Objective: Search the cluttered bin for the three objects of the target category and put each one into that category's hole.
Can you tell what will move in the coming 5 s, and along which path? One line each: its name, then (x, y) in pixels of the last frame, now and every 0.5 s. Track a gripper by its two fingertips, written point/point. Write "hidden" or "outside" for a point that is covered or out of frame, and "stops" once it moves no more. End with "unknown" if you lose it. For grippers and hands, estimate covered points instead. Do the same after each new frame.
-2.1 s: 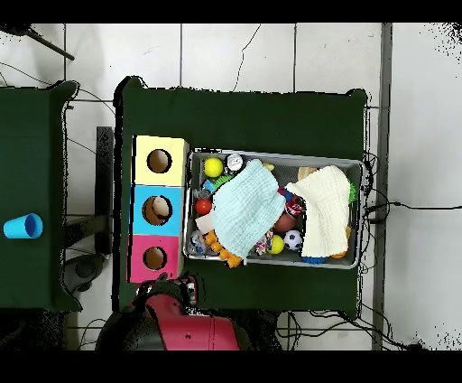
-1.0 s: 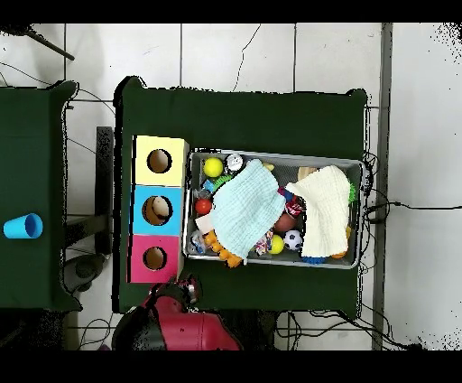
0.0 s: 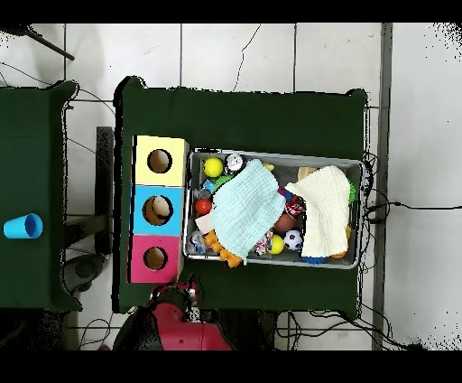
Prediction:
gripper: (179, 276)/(193, 274) (184, 276)/(198, 274) (192, 276)/(207, 275) (195, 278)/(209, 278) (196, 281)/(210, 280) (196, 271)/(210, 271) (196, 262)/(210, 261) (199, 252)/(214, 252) (200, 248)/(215, 248) (201, 241)/(216, 241) (203, 241)/(217, 241)

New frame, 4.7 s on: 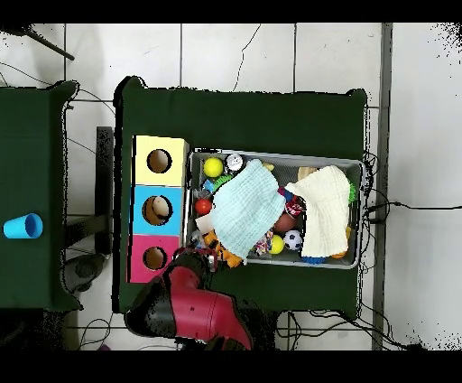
gripper: (202, 240)/(216, 240) (202, 240)/(216, 241) (202, 238)/(217, 239) (202, 237)/(216, 240) (206, 236)/(220, 240) (196, 237)/(211, 241) (172, 243)/(187, 246) (168, 245)/(182, 247) (173, 243)/(187, 246) (184, 243)/(199, 246) (193, 246)/(207, 250)

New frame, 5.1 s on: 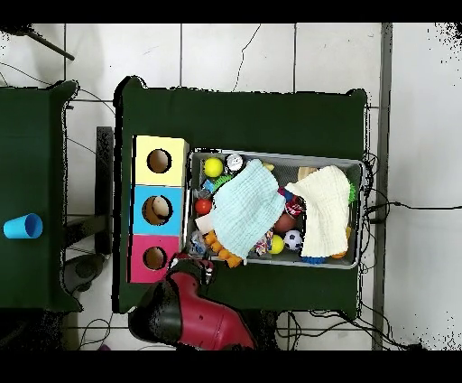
gripper: (193, 248)/(208, 251) (196, 252)/(210, 255) (199, 251)/(213, 254) (206, 243)/(220, 248) (205, 238)/(219, 242) (195, 237)/(209, 240) (189, 236)/(203, 239) (190, 235)/(204, 238) (190, 237)/(204, 240) (190, 242)/(203, 245) (190, 244)/(204, 246)

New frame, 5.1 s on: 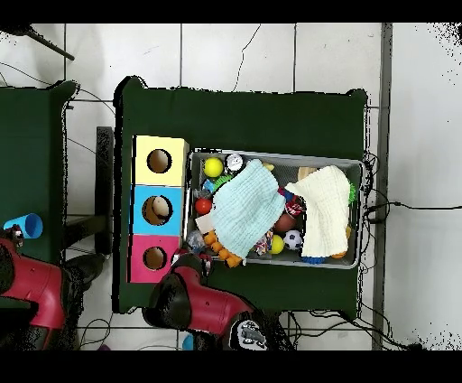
crumpled clear plastic wrapper: (196, 241) (197, 241) (197, 239) (196, 237) (196, 233) (194, 236) (189, 245) (179, 242) (174, 231) (170, 227) (168, 234)
gripper: (190, 244)/(204, 246) (196, 245)/(200, 246) (196, 244)/(200, 245) (196, 239)/(200, 240) (195, 238)/(200, 239) (194, 244)/(198, 244) (186, 251)/(191, 252) (178, 246)/(182, 246) (173, 235)/(177, 236) (170, 233)/(174, 233) (167, 240)/(171, 240)

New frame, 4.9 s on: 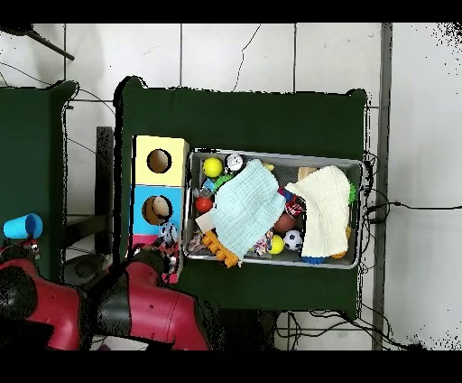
crumpled clear plastic wrapper: (169, 233) (165, 236) (160, 234) (161, 230) (163, 228) (161, 227) (154, 222) (152, 215) (154, 214) (156, 213) (157, 210)
gripper: (168, 239)/(172, 239) (163, 241)/(167, 242) (158, 240)/(163, 241) (160, 236)/(165, 237) (162, 235)/(166, 237) (159, 234)/(164, 235) (152, 228)/(156, 229) (150, 221)/(154, 222) (153, 221)/(157, 222) (154, 221)/(158, 222) (154, 217)/(158, 218)

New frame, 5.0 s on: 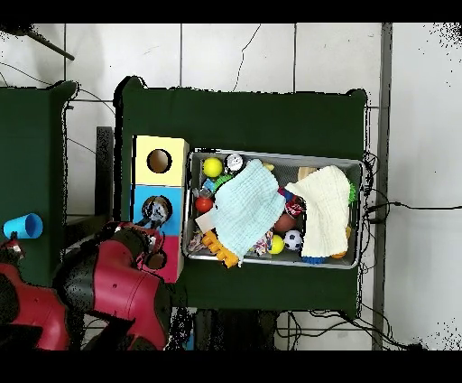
crumpled clear plastic wrapper: (157, 210) (155, 203) (154, 198) (154, 197) (155, 198) (155, 199) (154, 201) (153, 203) (152, 206) (158, 209) (158, 209)
gripper: (154, 218)/(159, 219) (154, 209)/(158, 210) (152, 202)/(156, 203) (152, 202)/(156, 203) (152, 202)/(157, 203) (153, 203)/(157, 204) (151, 206)/(156, 207) (151, 208)/(155, 209) (148, 210)/(152, 211) (155, 212)/(159, 214) (158, 214)/(163, 215)

